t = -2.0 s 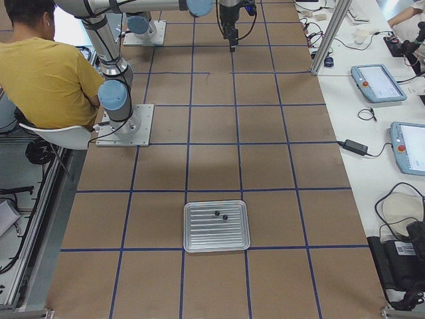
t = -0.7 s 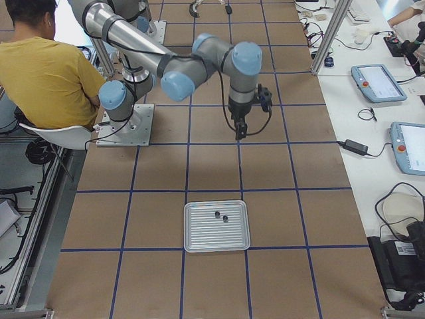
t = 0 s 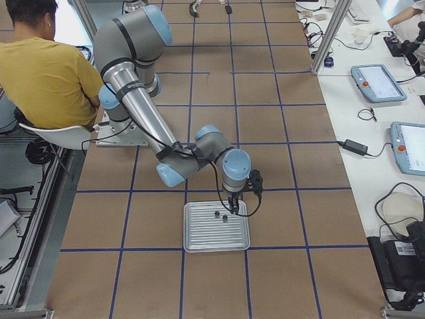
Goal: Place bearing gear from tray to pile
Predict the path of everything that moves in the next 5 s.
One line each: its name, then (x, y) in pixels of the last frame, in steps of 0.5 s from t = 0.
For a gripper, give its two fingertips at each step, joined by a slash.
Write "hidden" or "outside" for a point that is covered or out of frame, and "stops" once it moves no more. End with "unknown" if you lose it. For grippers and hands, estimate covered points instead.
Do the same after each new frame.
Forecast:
small black bearing gear: (225, 217) (225, 217) (225, 217) (225, 217) (225, 217) (226, 214) (241, 187) (232, 138) (223, 88) hidden hidden
robot's right gripper: (230, 191)/(233, 212) (228, 202)/(232, 221) (223, 208)/(226, 223) (223, 210)/(226, 224) (224, 214)/(225, 220) (226, 211)/(227, 217) (237, 163)/(238, 168) (238, 92)/(238, 95) (223, 63)/(223, 66) (219, 62)/(219, 66) (237, 69)/(240, 81)

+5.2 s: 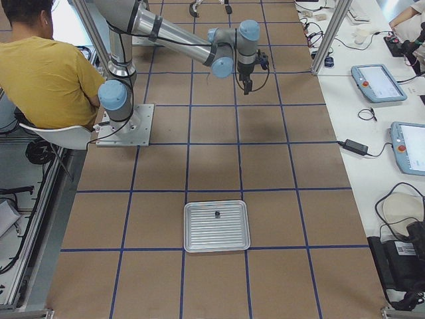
small black bearing gear: hidden hidden hidden (220, 68) (220, 68) (220, 68) (220, 68) (230, 53) (236, 43) hidden hidden
small black bearing gear: (217, 213) (217, 213) (217, 213) (217, 213) hidden hidden hidden hidden (238, 128) (231, 87) (225, 79)
robot's left gripper: outside/(226, 4) (225, 21)/(225, 29) (226, 44)/(225, 53) (223, 57)/(222, 66) (223, 59)/(221, 68) (221, 61)/(220, 67) (220, 64)/(220, 67) (225, 59)/(225, 61) (239, 25)/(239, 28) outside outside
robot's right gripper: (242, 83)/(247, 96) (237, 138)/(243, 155) (219, 183)/(223, 203) (218, 204)/(221, 224) (217, 206)/(219, 223) (217, 208)/(219, 221) (218, 212)/(219, 217) (233, 188)/(234, 193) (240, 124)/(242, 128) (226, 77)/(227, 81) (214, 67)/(215, 70)

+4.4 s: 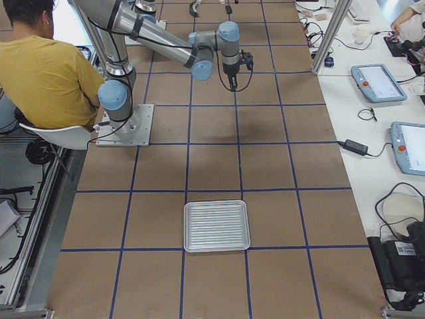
small black bearing gear: (233, 90) (227, 82) (221, 73) (218, 70) (218, 70) (218, 70) (218, 70) (218, 70) (218, 70) (218, 71) hidden
robot's left gripper: outside/(236, 2) outside outside/(216, 1) (215, 1)/(215, 3) outside/(219, 3) (235, 5)/(234, 13) (236, 30)/(235, 39) (225, 50)/(224, 58) (220, 58)/(220, 67) (218, 63)/(217, 71) (217, 66)/(217, 70)
robot's right gripper: (232, 87)/(233, 90) (215, 66)/(216, 69) (216, 67)/(217, 70) (218, 66)/(219, 70) (238, 57)/(242, 67) (247, 41)/(252, 53) (242, 36)/(249, 48) (238, 37)/(243, 50) (236, 38)/(239, 52) stops

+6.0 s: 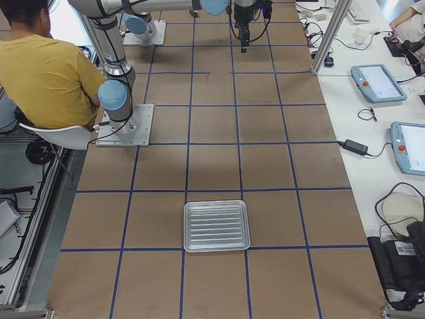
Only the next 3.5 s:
robot's left gripper: (236, 24)/(236, 26) (229, 1)/(229, 3) (219, 2)/(219, 3) (216, 4)/(216, 6) (215, 5)/(215, 7) outside/(216, 6) outside outside

